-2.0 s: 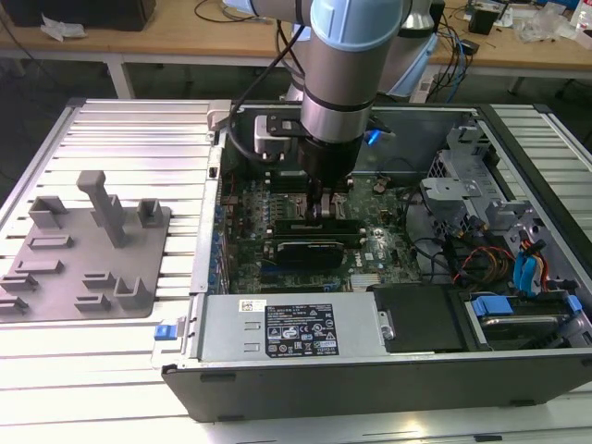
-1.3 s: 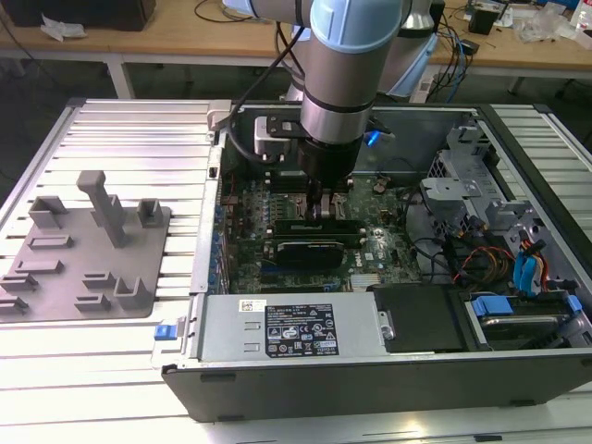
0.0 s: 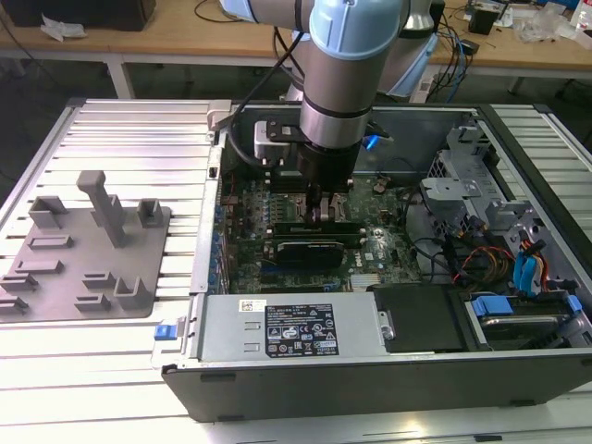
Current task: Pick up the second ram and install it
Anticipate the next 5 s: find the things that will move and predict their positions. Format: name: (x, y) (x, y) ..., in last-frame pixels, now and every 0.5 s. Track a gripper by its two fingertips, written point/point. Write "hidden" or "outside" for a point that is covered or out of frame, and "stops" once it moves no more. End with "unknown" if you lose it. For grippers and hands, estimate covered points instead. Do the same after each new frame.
gripper: (308, 237)/(308, 237) (308, 239)/(308, 239) (307, 240)/(307, 240) (307, 238)/(308, 242) (308, 228)/(309, 232) (310, 221)/(311, 225) (318, 221)/(319, 225) stops

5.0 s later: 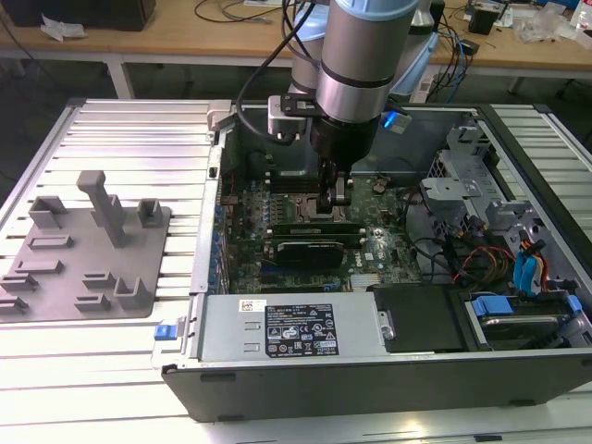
gripper: (320, 222)/(320, 222) (320, 222)/(320, 222) (327, 222)/(327, 222) (336, 223)/(336, 223) (348, 224)/(348, 224) (351, 226)/(351, 226) (350, 230)/(350, 230) stops

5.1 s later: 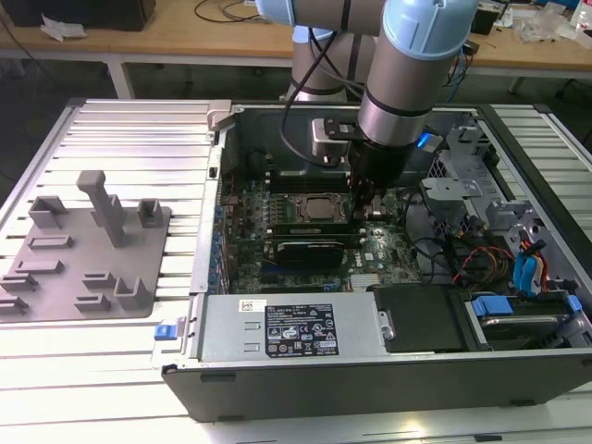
gripper: (351, 234)/(351, 234) (351, 235)/(351, 235) (351, 231)/(351, 231) (352, 226)/(352, 226) (323, 227)/(323, 227) (307, 227)/(307, 227) (302, 227)/(302, 227) (297, 230)/(297, 230) (297, 233)/(297, 233) stops

